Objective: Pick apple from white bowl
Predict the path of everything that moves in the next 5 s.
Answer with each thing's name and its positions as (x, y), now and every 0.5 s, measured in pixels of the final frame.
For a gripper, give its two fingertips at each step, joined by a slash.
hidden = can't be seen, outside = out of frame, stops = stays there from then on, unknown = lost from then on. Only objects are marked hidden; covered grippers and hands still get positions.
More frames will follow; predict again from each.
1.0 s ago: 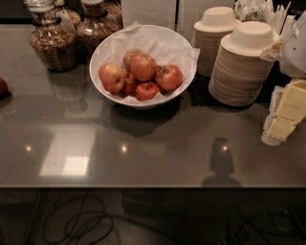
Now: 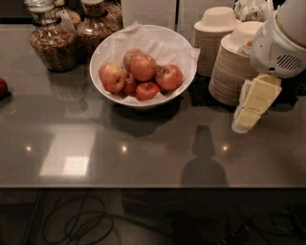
robot gripper with yellow fingers: (239, 130)/(239, 51) (201, 117)/(201, 38) (182, 111)/(183, 31) (165, 105)/(171, 35) (155, 99)/(164, 37) (147, 95)/(160, 38) (140, 90)/(156, 39) (136, 87)/(151, 42) (135, 78)/(143, 52) (135, 77)/(143, 52) (136, 74)/(144, 49)

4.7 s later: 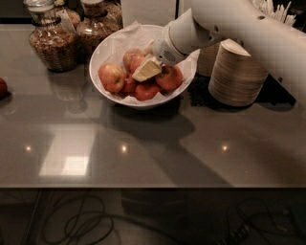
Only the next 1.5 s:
red-yellow apple: (143, 67) (144, 61) (144, 40) (144, 21)
robot gripper with yellow fingers: (135, 77)/(143, 52) (136, 72)/(144, 47) (136, 54)/(145, 25) (137, 36)/(145, 5)

